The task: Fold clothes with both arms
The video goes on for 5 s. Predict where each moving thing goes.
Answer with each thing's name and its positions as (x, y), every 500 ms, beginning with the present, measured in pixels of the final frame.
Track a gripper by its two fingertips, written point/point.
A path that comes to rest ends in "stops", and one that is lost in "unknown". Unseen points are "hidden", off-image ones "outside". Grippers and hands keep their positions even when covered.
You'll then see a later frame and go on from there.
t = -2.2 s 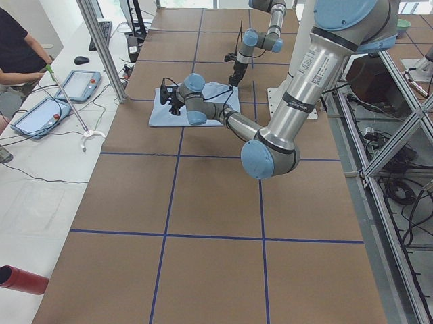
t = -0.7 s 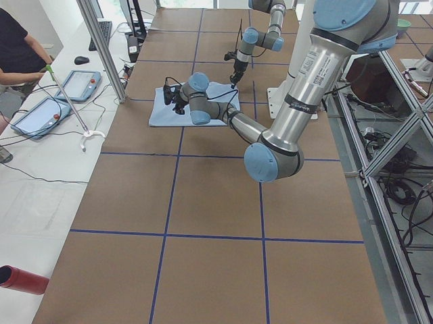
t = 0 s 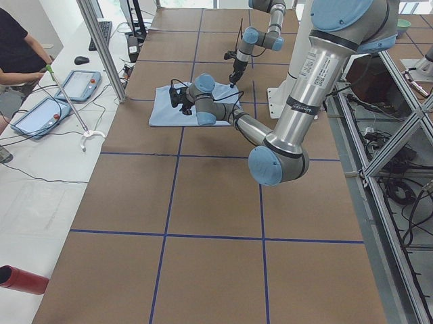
robot's left gripper: (181, 111)/(180, 104) (181, 111)/(180, 104) (181, 111)/(180, 105) (181, 111)/(180, 105) (194, 114)/(193, 107) (226, 120)/(222, 112) (241, 125)/(236, 117) (245, 126)/(241, 119) (245, 122)/(243, 120) (243, 111)/(243, 111) (262, 91)/(262, 91)
robot's right gripper: (231, 88)/(232, 88) (229, 89)/(233, 87) (228, 91)/(232, 89) (230, 90)/(230, 90) (232, 85)/(232, 85) (234, 85)/(235, 85) (235, 85)/(235, 85) (235, 85)/(235, 85) (235, 85)/(235, 85) (235, 84)/(235, 84) (246, 70)/(246, 70)

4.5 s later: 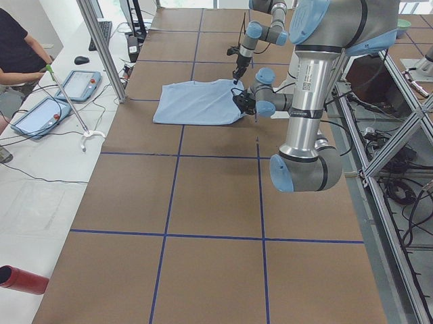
light blue shirt: (200, 103) (204, 103) (208, 103) (212, 103) (210, 104) (207, 103) (204, 103) stops
robot's left gripper: (242, 112)/(242, 112) (261, 93)/(261, 92) (245, 81)/(245, 81) (218, 90)/(218, 90) (204, 99)/(204, 98) (174, 113)/(174, 111) (163, 118)/(162, 106) (158, 142)/(165, 126) (154, 189)/(166, 170) (169, 214)/(180, 192) (182, 210)/(189, 187)
robot's right gripper: (235, 84)/(235, 84) (245, 71)/(245, 71) (237, 62)/(238, 62) (217, 68)/(217, 68) (205, 74)/(205, 74) (184, 84)/(185, 84) (168, 71)/(175, 68) (174, 42)/(178, 38) (197, 21)/(198, 15) (213, 16)/(214, 10) (211, 15)/(212, 9)

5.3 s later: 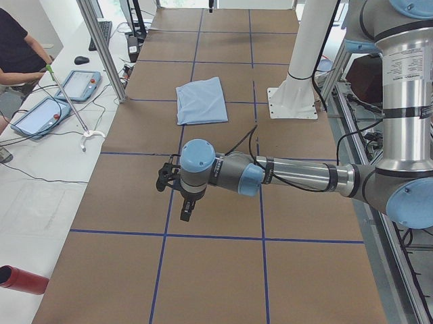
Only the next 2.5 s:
robot's left gripper: (187, 216)/(194, 193) (187, 217)/(195, 195) (188, 218)/(196, 195) (187, 226)/(195, 203) (195, 233)/(200, 210) (197, 234)/(202, 210)

